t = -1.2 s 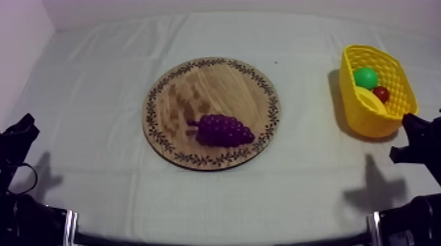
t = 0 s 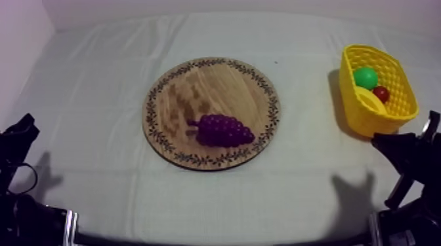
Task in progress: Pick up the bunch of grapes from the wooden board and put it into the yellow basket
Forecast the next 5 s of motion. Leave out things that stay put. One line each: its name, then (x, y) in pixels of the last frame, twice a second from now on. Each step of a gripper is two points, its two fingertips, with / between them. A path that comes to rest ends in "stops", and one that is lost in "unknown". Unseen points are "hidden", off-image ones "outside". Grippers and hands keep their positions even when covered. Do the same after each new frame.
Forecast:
purple grape bunch: (222, 131) (222, 131) (222, 131) (222, 131) (222, 131) (222, 131) (222, 131) (221, 135) (215, 91) (214, 38) (278, 18)
robot's right gripper: (379, 139)/(379, 139) (372, 90)/(372, 90) (304, 20)/(304, 20) (240, 27)/(241, 24) (226, 61)/(238, 10) (230, 110)/(240, 63) (230, 137)/(239, 94) (227, 149)/(234, 112) (221, 131)/(228, 103) (218, 50)/(230, 19) (274, 32)/(292, 9)

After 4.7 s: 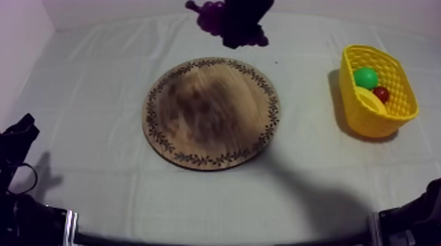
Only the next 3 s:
purple grape bunch: (229, 23) (311, 15) (375, 48) (376, 86) (369, 101) stops
robot's right gripper: (234, 41)/(248, 13) (310, 31)/(330, 13) (378, 59)/(399, 50) (372, 87)/(397, 78) (378, 79)/(398, 72) (398, 71)/(403, 69) (400, 101)/(401, 100)

